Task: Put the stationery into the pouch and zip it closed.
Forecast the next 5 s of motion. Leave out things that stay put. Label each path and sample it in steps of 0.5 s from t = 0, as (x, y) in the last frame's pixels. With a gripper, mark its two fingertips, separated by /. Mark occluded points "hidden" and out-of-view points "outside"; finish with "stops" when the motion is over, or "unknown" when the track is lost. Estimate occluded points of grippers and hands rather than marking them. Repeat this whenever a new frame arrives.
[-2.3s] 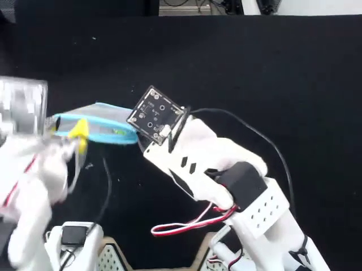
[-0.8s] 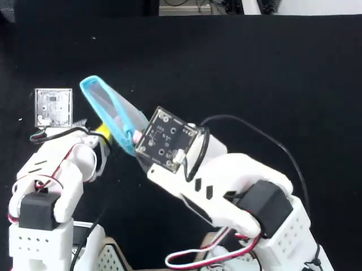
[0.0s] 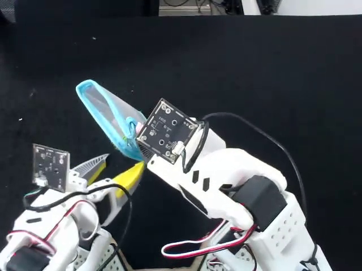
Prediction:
blue-edged mesh pouch: (114, 120) (113, 118) (115, 114) (116, 113) (114, 114) (113, 115) (116, 118) (115, 118) (124, 120) (132, 122) (132, 122)
left gripper: (109, 154)/(144, 161) (113, 144)/(143, 153) (105, 137)/(138, 143) (100, 134)/(128, 140) (100, 134)/(118, 139) (99, 134)/(108, 138) (106, 137)/(112, 142) (106, 138)/(113, 144) (114, 140)/(123, 147) (122, 142)/(132, 149) (122, 142)/(132, 149)
right gripper: (135, 134)/(141, 127) (135, 134)/(141, 127) (135, 134)/(140, 127) (135, 137)/(141, 131) (136, 142)/(141, 136) (137, 148)/(142, 142) (119, 162)/(129, 146) (117, 173)/(129, 143) (126, 166)/(141, 135) (133, 159)/(150, 130) (129, 162)/(140, 137)

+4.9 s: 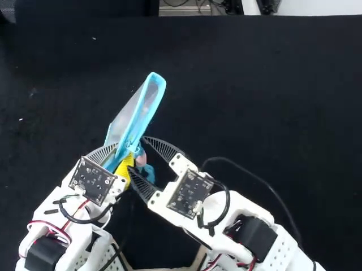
right gripper: (127, 165)/(140, 137) (134, 148)/(141, 139) (137, 145)/(143, 137) (139, 142)/(145, 135) (141, 139)/(147, 133) (148, 146)/(158, 129) (151, 138)/(162, 121) (146, 135)/(156, 121) (146, 133)/(151, 125) (154, 120)/(160, 114) (163, 116)/(171, 108)

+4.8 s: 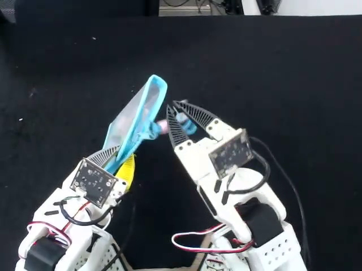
right gripper: (168, 104)/(173, 100) (157, 133)/(170, 119) (141, 145)/(165, 118) (140, 142)/(165, 117) (145, 143)/(155, 135) (144, 144)/(155, 130) (143, 144)/(153, 131) (143, 144)/(152, 134) (144, 145)/(155, 132) (147, 141)/(158, 129) (151, 140)/(157, 134)

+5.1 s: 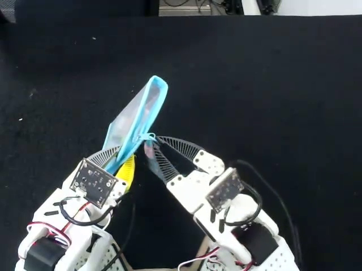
right gripper: (152, 140)/(156, 136) (151, 141)/(160, 132) (148, 140)/(159, 129) (148, 139)/(158, 127) (149, 139)/(156, 131) (151, 132)/(157, 125) (155, 118)/(161, 110) (166, 95)/(173, 87) (168, 76)/(176, 67) (169, 64)/(178, 56) (172, 62)/(180, 56)

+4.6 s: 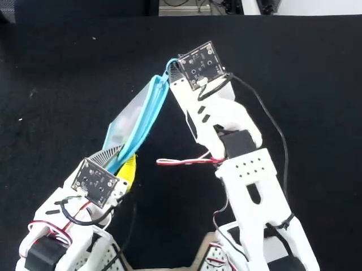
blue-edged mesh pouch: (134, 124) (134, 124) (134, 124) (134, 124) (119, 115) (95, 84) (106, 69) (121, 77) (128, 90) (131, 89) (134, 96)
left gripper: (124, 145)/(135, 154) (125, 145)/(136, 154) (125, 145)/(136, 154) (124, 145)/(135, 154) (108, 134)/(119, 140) (89, 101)/(100, 104) (107, 83)/(119, 87) (125, 88)/(145, 94) (133, 100)/(164, 108) (135, 100)/(172, 108) (122, 108)/(153, 116)
right gripper: (170, 62)/(178, 55) (172, 63)/(180, 56) (173, 81)/(187, 68) (176, 109)/(194, 93) (192, 134)/(201, 126) (194, 140)/(200, 134) stops

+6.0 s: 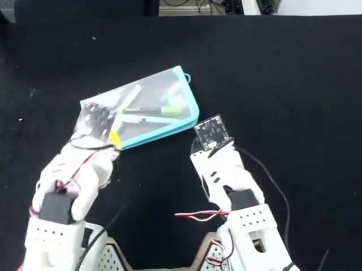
left gripper: (98, 125)/(114, 130) (86, 153)/(94, 155) (89, 169)/(98, 171) (90, 171)/(98, 173) stops
right gripper: (193, 139)/(200, 134) (199, 154)/(205, 150) (205, 177)/(213, 173) (217, 179)/(224, 177) (226, 181)/(233, 180) stops

